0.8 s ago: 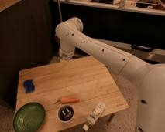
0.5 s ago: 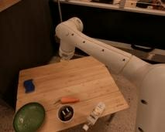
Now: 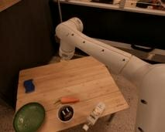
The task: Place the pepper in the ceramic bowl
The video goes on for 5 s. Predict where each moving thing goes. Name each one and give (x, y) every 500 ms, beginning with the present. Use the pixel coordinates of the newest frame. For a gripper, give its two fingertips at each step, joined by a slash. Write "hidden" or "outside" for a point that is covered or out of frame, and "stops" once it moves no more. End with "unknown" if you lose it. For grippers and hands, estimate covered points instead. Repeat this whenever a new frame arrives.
white cup with dark contents: (66, 114) (66, 114) (66, 114) (66, 114) (66, 114) (66, 114) (66, 116) (66, 118) stops
robot's right gripper: (63, 67)/(66, 60) (63, 67)/(66, 60) (63, 67)/(66, 60) (63, 67)/(66, 60) (65, 76)/(66, 71) (64, 90)/(65, 75) (64, 100)/(65, 83) (65, 108)/(65, 91) (61, 106)/(62, 89) (62, 110)/(63, 93) (64, 108)/(65, 98)

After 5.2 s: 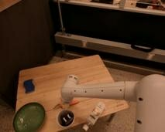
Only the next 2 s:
orange carrot-shaped pepper: (68, 104) (65, 103) (54, 106) (41, 110) (31, 113)
robot's right gripper: (64, 105)/(64, 99) (61, 103)/(62, 99) (48, 102)/(48, 98) (32, 106)/(32, 102) (26, 121)/(22, 107)

